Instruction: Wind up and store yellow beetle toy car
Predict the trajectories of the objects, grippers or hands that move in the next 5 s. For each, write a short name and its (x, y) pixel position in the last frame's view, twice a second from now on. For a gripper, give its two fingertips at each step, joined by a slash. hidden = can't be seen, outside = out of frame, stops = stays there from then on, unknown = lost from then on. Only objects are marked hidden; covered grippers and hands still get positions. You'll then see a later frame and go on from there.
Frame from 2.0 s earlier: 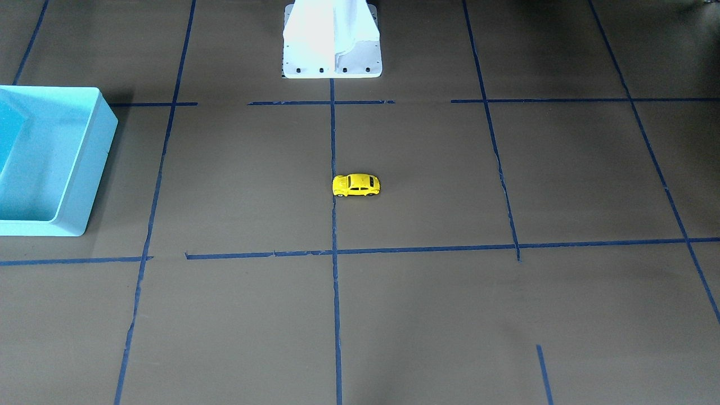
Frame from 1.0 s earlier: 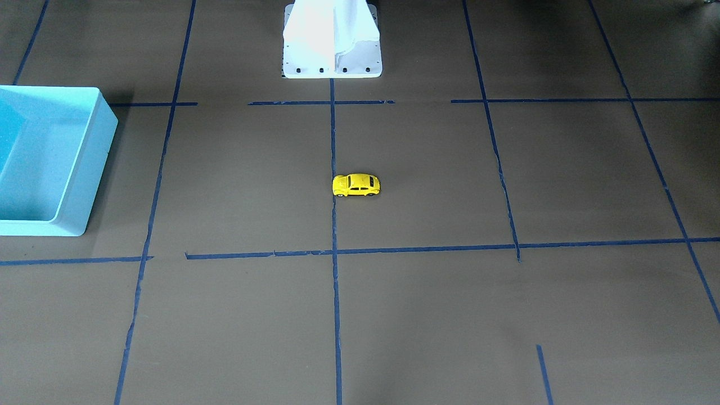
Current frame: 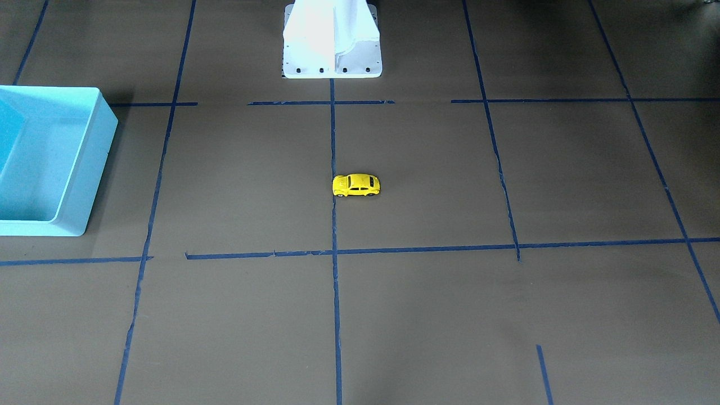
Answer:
robot's left gripper: outside outside/(687, 149) (666, 185)/(617, 161) (518, 182)/(491, 146) (433, 172)/(422, 135) (403, 167)/(398, 134) (381, 182)/(377, 148) (368, 195)/(366, 160) (357, 206)/(355, 171) (352, 206)/(351, 172) (346, 200)/(346, 166)

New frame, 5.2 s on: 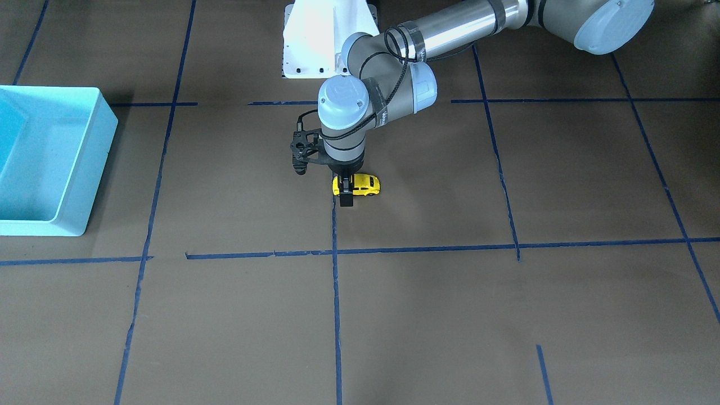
yellow beetle toy car: (357, 185) (356, 184) (355, 184) (354, 184) (353, 187) (363, 189) (384, 187) (412, 182) (375, 185) (338, 188) (302, 191)
robot's left gripper: (346, 199)/(346, 165) (346, 194)/(346, 172) (345, 194)/(345, 176) (340, 192)/(340, 173) (345, 197)/(345, 179) (351, 199)/(350, 181) (371, 194)/(370, 176) (401, 191)/(399, 173) (435, 194)/(432, 177) (464, 200)/(457, 169) (481, 198)/(473, 166)

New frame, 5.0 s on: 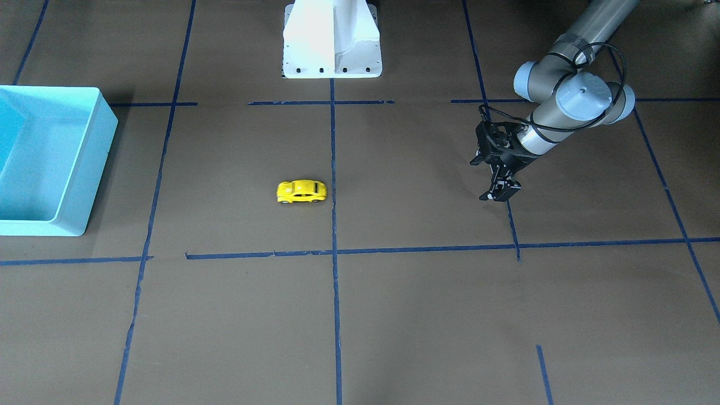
yellow beetle toy car: (302, 191) (228, 194) (188, 195) (148, 196) (122, 197) stops
robot's left gripper: (481, 198)/(473, 166) (522, 200)/(509, 166) (563, 190)/(545, 155) (613, 178)/(586, 145) (684, 169)/(645, 144) outside/(702, 135) outside outside outside outside outside
robot's right gripper: outside outside outside outside outside (30, 177)/outside (114, 152)/(77, 181) (132, 149)/(108, 181) (140, 156)/(121, 188) (145, 168)/(129, 200) (136, 174)/(122, 206)

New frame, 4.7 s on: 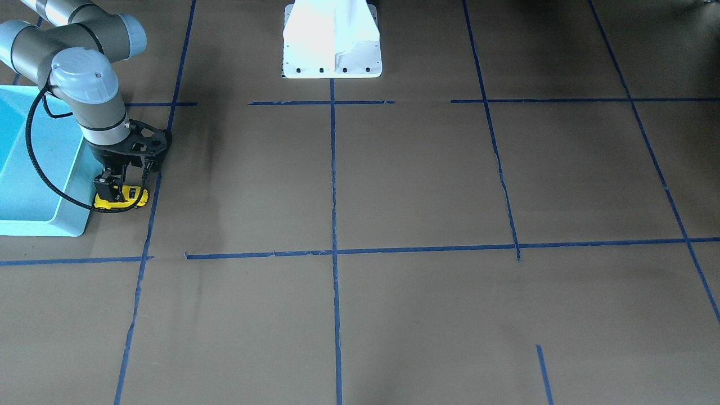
yellow beetle toy car: (122, 197) (122, 197) (122, 197) (107, 181) (93, 166) (75, 157) (51, 163) (26, 168) (25, 172) (36, 176) (46, 180)
robot's right gripper: (142, 171)/(126, 202) (135, 175)/(121, 207) (132, 179)/(120, 209) (132, 188)/(125, 204) (124, 168)/(116, 184) (71, 148)/(64, 165) (25, 151)/(18, 168) (24, 167)/(17, 184) (36, 169)/(30, 186) (50, 175)/(45, 192) (54, 177)/(48, 194)

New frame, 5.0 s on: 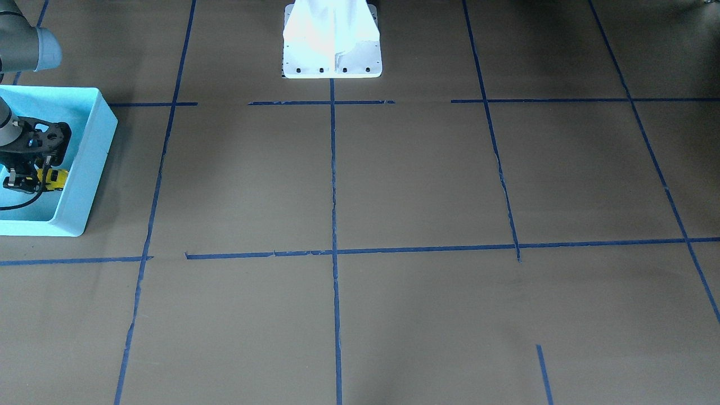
robot's right gripper: (54, 177)/(48, 194) (56, 167)/(46, 198) (29, 148)/(12, 183) outside outside outside outside outside outside outside outside

